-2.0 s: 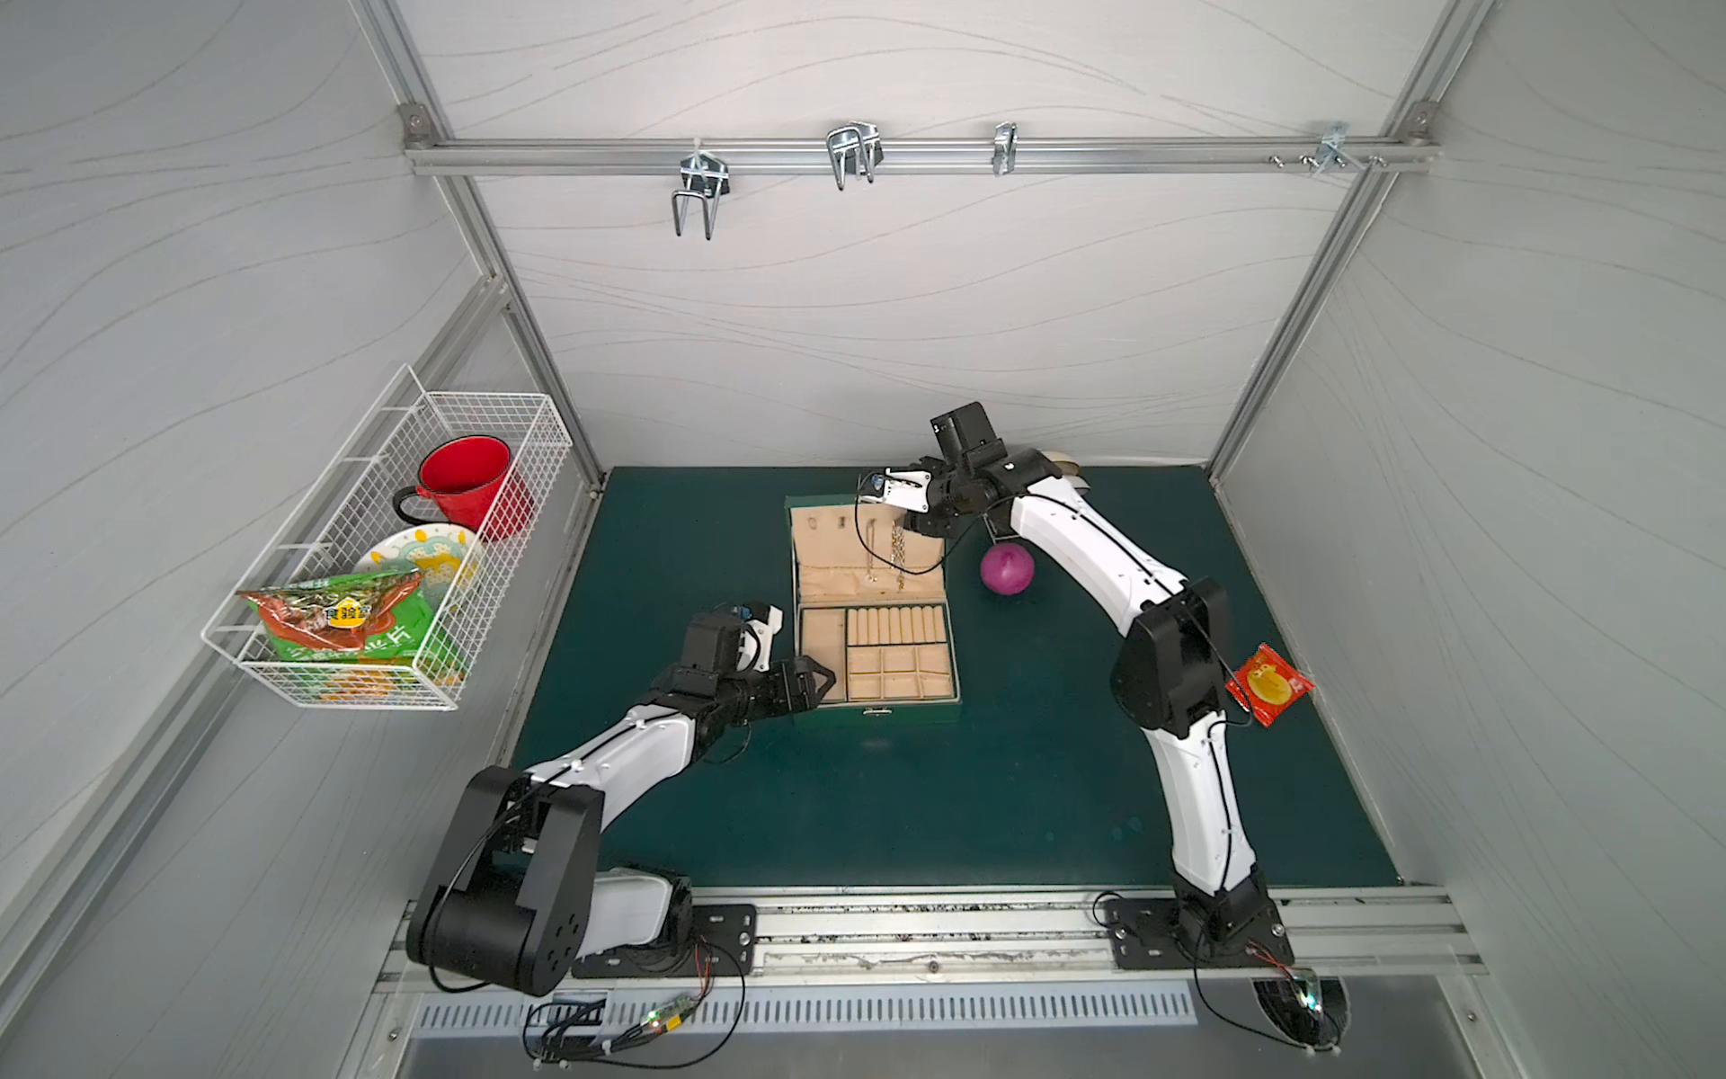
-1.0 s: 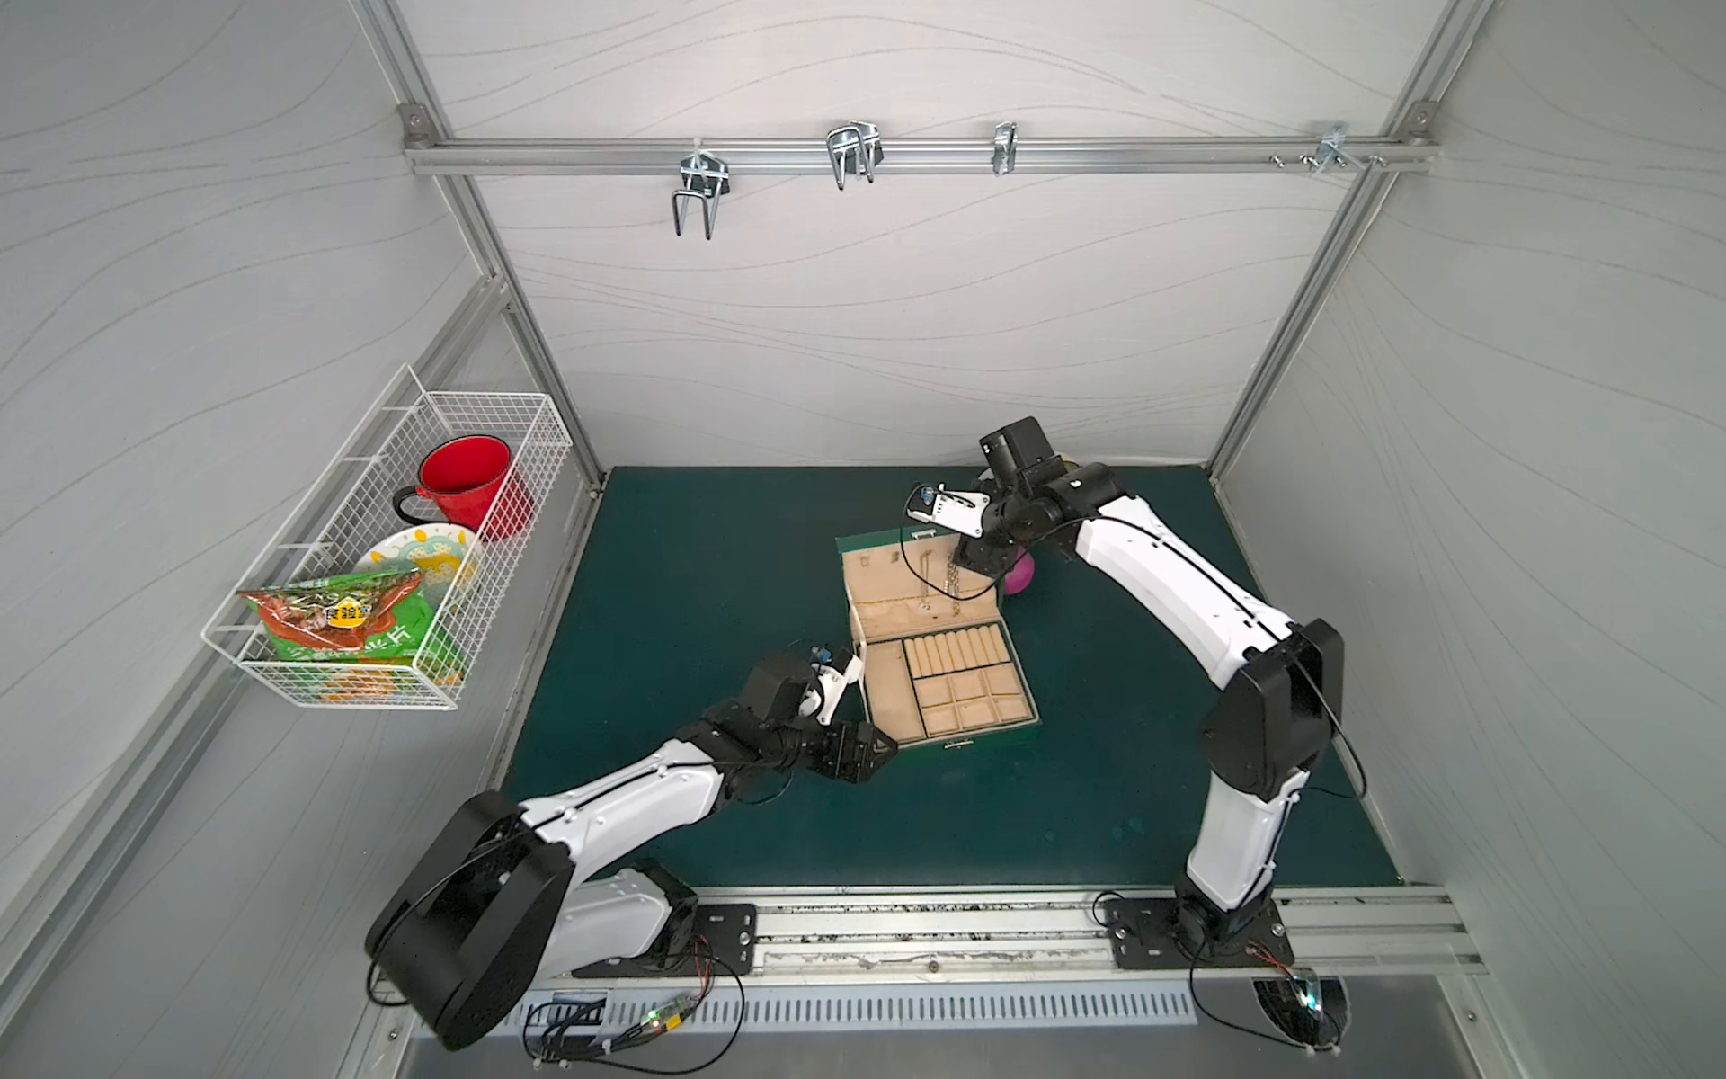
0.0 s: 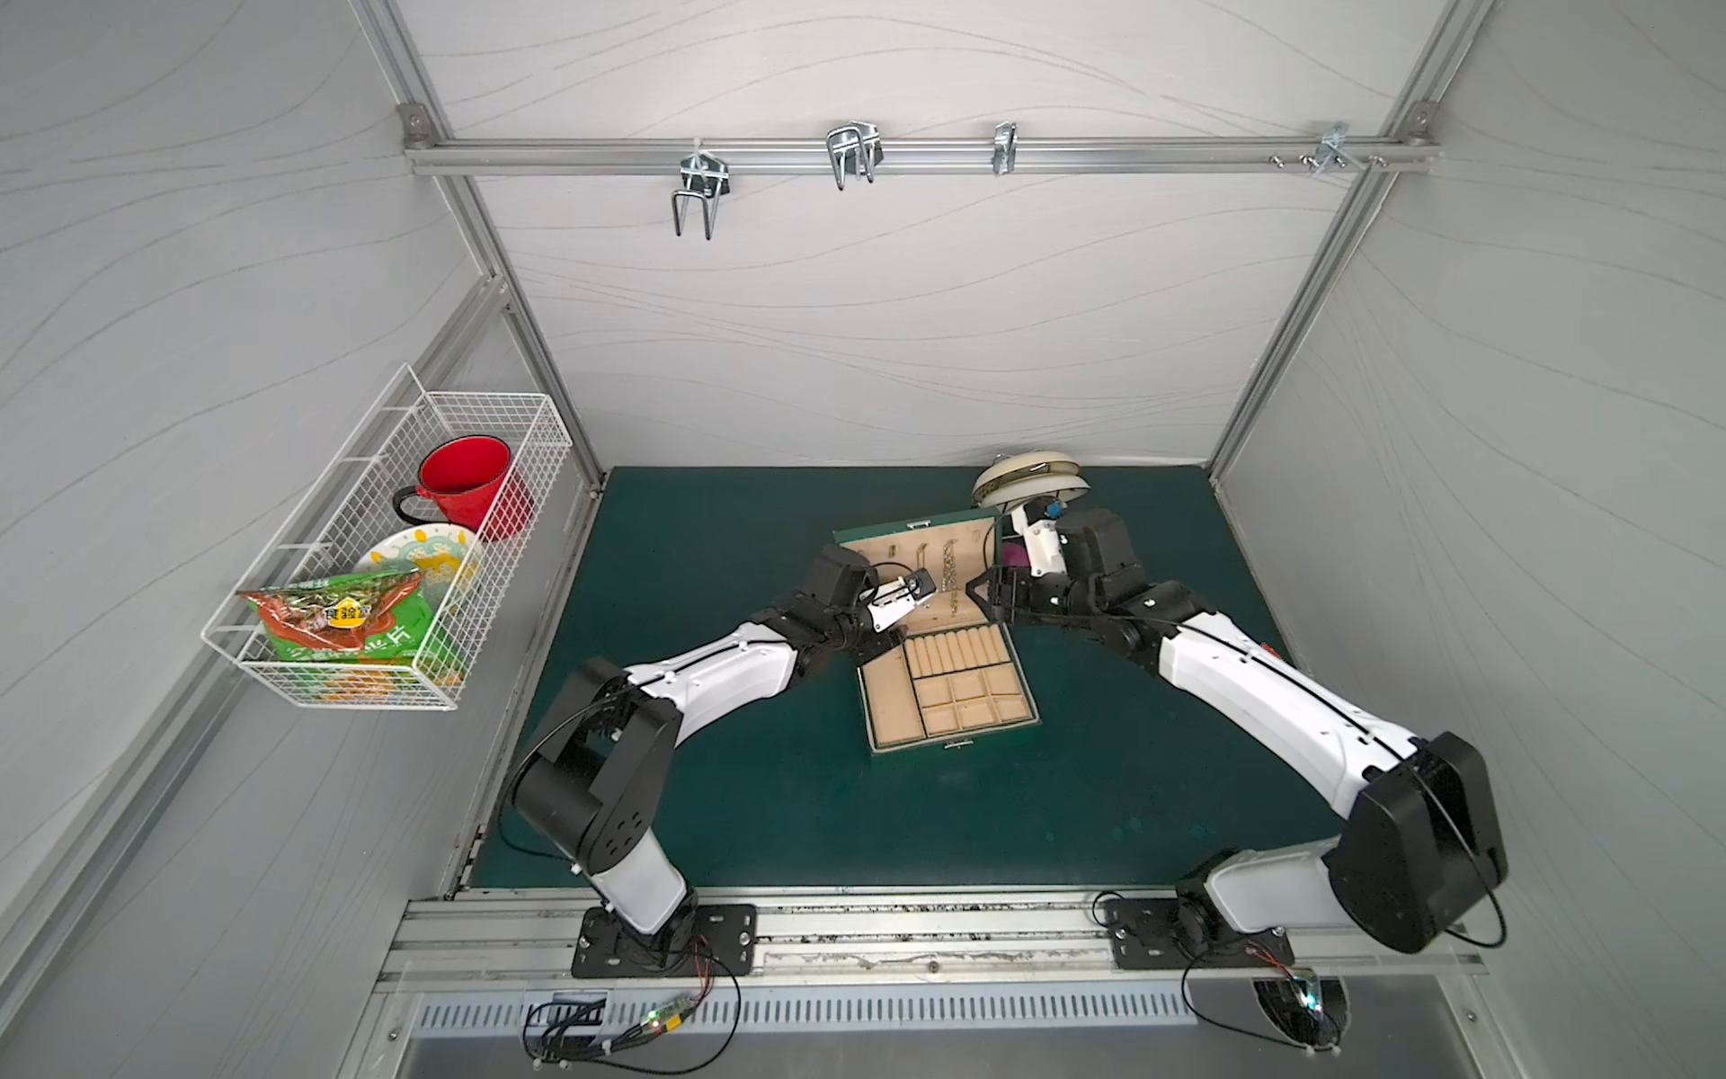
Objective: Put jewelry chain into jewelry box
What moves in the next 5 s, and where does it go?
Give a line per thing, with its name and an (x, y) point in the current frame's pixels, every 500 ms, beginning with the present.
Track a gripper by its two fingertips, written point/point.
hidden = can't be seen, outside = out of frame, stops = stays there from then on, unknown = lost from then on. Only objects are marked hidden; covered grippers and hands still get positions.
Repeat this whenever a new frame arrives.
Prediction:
right gripper: (966, 591)/(971, 580) (957, 588)/(963, 580) (960, 586)/(963, 578) (943, 581)/(946, 573) (936, 568)/(939, 559) (936, 566)/(938, 558) (938, 566)/(941, 556) (944, 561)/(947, 550) (947, 572)/(950, 562) stops

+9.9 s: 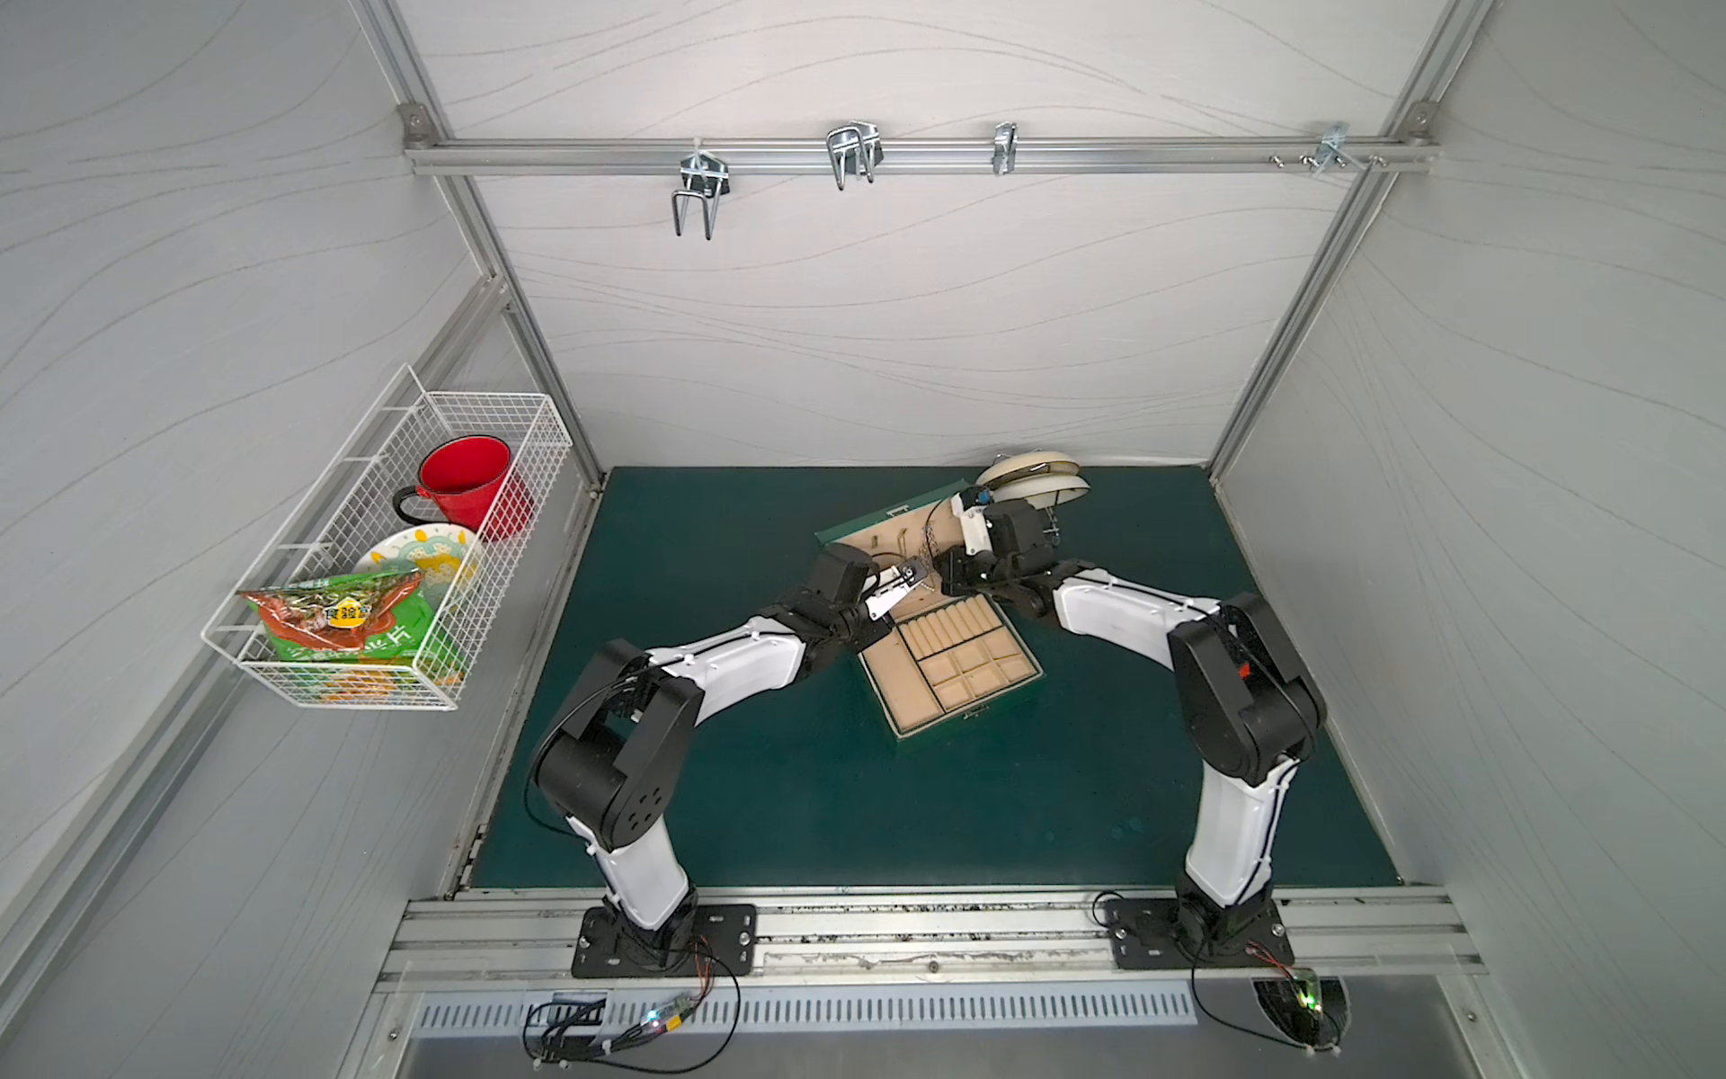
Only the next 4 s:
left gripper: (898, 620)/(893, 631) (898, 620)/(893, 631) (898, 620)/(893, 631) (898, 620)/(893, 631) (898, 620)/(893, 631) (898, 619)/(893, 630) (898, 614)/(893, 626) (873, 595)/(867, 617) (739, 620)/(742, 658)
right gripper: (933, 564)/(936, 556) (944, 577)/(947, 569) (941, 561)/(944, 553) (933, 553)/(936, 545) (936, 561)/(938, 553) (936, 561)/(938, 553) (944, 570)/(943, 559) (1040, 611)/(1038, 575) (1157, 661)/(1179, 620)

